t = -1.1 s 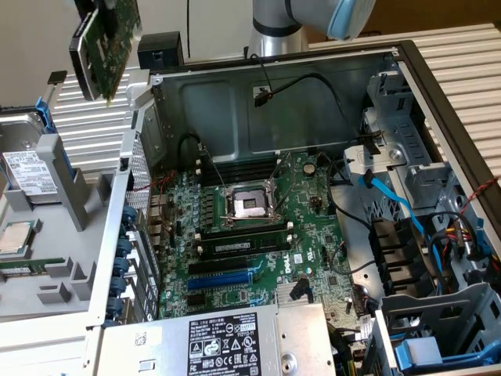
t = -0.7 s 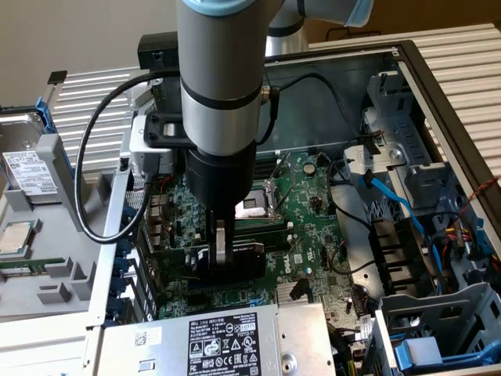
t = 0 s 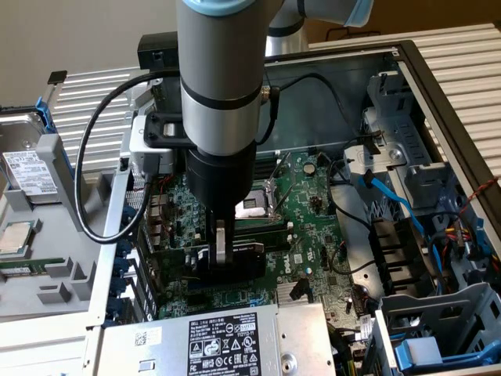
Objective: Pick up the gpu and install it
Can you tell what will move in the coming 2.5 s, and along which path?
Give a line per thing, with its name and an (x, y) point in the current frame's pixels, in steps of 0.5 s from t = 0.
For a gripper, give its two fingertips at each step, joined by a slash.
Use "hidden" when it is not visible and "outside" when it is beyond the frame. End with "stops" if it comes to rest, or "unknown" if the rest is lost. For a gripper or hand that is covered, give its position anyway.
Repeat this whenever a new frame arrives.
black parallel gripper: (222, 271)/(222, 259) (222, 273)/(222, 257) (222, 272)/(221, 254) (220, 266)/(220, 248) (219, 260)/(218, 242) (218, 257)/(218, 239)

